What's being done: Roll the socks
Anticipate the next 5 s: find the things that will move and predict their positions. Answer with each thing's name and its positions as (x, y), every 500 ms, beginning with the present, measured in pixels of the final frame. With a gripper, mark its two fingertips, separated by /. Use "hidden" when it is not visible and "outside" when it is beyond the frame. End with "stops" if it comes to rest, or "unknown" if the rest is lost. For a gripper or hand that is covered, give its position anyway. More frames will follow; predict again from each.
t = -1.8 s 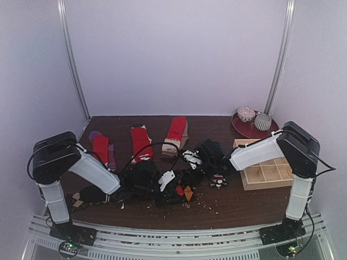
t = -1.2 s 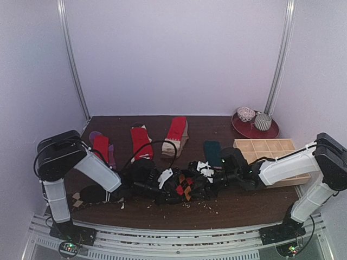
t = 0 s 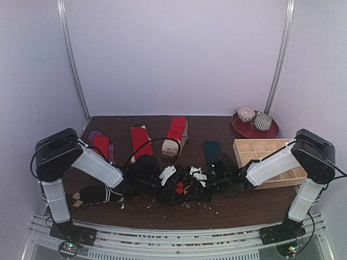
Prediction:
black, red and orange argyle socks: (184, 187) (184, 186) (185, 185) (187, 184) (194, 181) (194, 181) (193, 181) (191, 182) (186, 185) stops
robot's left gripper: (177, 188)/(183, 200) (164, 179)/(171, 197) (178, 183)/(181, 195) (181, 191)/(181, 192) (185, 188)/(185, 189) (185, 189)/(185, 190) (184, 189)/(185, 190) (184, 188)/(184, 189) (164, 180)/(172, 196) (171, 188)/(175, 204) (176, 186)/(180, 203)
robot's right gripper: (185, 197)/(187, 193) (185, 195)/(186, 193) (186, 194)/(187, 193) (187, 194)/(188, 192) (195, 196)/(201, 183) (192, 196)/(198, 180) (187, 194)/(190, 186) (187, 191)/(189, 187) (186, 190)/(187, 187) (185, 193)/(185, 191) (184, 194)/(185, 193)

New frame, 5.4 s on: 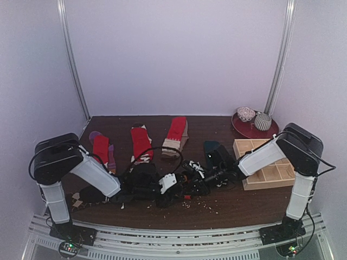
robot's left gripper: (179, 187)/(182, 199) (182, 192)/(183, 194) (186, 191)/(186, 192) (186, 191)/(187, 192) (186, 191)/(187, 193) (168, 183)/(175, 199) (169, 193)/(169, 195) (172, 186)/(175, 196) (170, 184)/(174, 196) (174, 189)/(178, 199) (178, 194)/(178, 195)
robot's right gripper: (185, 194)/(185, 193) (186, 193)/(188, 191) (195, 197)/(200, 186) (195, 195)/(200, 183) (191, 196)/(194, 188) (191, 193)/(192, 189) (184, 195)/(185, 192) stops

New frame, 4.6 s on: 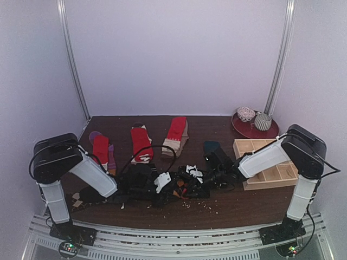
black, red and orange argyle socks: (182, 189) (184, 189) (188, 188) (189, 187) (190, 186) stops
robot's left gripper: (175, 190)/(178, 198) (179, 194)/(179, 195) (182, 193)/(182, 195) (181, 193)/(182, 194) (182, 192)/(183, 193) (186, 188)/(186, 189) (184, 190)/(185, 191) (184, 190)/(185, 191) (184, 190)/(185, 191) (173, 178)/(181, 192) (180, 175)/(185, 190)
robot's right gripper: (184, 196)/(184, 193) (185, 196)/(186, 192) (190, 193)/(194, 187) (189, 176)/(196, 170) (191, 180)/(191, 179) (190, 177)/(190, 177) (192, 171)/(198, 163) (193, 185)/(197, 175) (192, 189)/(195, 182) (191, 189)/(193, 187) (192, 190)/(194, 189)

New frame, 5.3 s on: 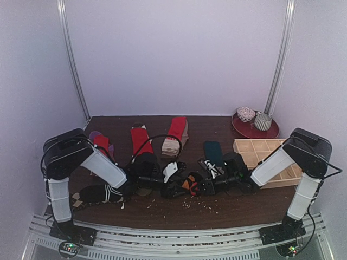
robot's left gripper: (185, 179)/(188, 192) (189, 181)/(191, 190) (187, 181)/(190, 197) (189, 181)/(191, 196) (190, 185)/(191, 191) (182, 185)/(184, 203) (182, 182)/(186, 199) (185, 180)/(188, 196) (174, 180)/(180, 197) (185, 172)/(189, 189) (186, 182)/(188, 193)

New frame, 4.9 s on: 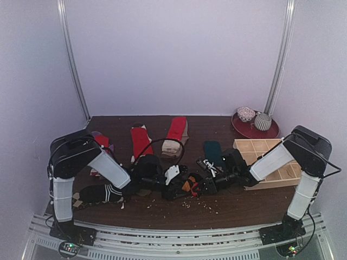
robot's left gripper: (186, 182)/(188, 194) (188, 188)/(188, 189) (190, 188)/(190, 189) (190, 189)/(191, 190) (190, 189)/(190, 190) (190, 189)/(190, 190) (185, 183)/(189, 191) (177, 173)/(180, 191) (180, 182)/(182, 197) (185, 185)/(187, 197) (186, 190)/(186, 192)
robot's right gripper: (194, 191)/(196, 189) (194, 191)/(196, 189) (199, 187)/(203, 184) (199, 191)/(204, 180) (198, 191)/(202, 179) (196, 190)/(199, 183) (193, 190)/(196, 186) (192, 193)/(194, 191) stops

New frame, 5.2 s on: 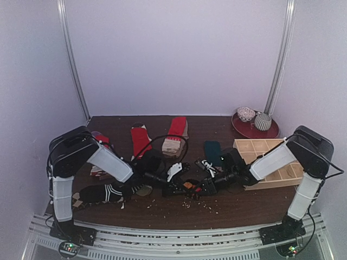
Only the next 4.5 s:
robot's left gripper: (188, 190)/(188, 192) (190, 191)/(190, 193) (190, 191)/(190, 193) (187, 187)/(189, 192) (177, 179)/(182, 195) (179, 169)/(184, 188) (186, 172)/(187, 188) (187, 180)/(188, 186) (187, 182)/(187, 183) (186, 181)/(187, 183)
robot's right gripper: (192, 192)/(195, 190) (198, 187)/(204, 177) (198, 196)/(203, 186) (195, 193)/(197, 190) (192, 192)/(195, 191) (192, 192)/(194, 191) (194, 192)/(195, 191) (195, 193)/(196, 192) (195, 191)/(198, 190) (196, 182)/(205, 176)

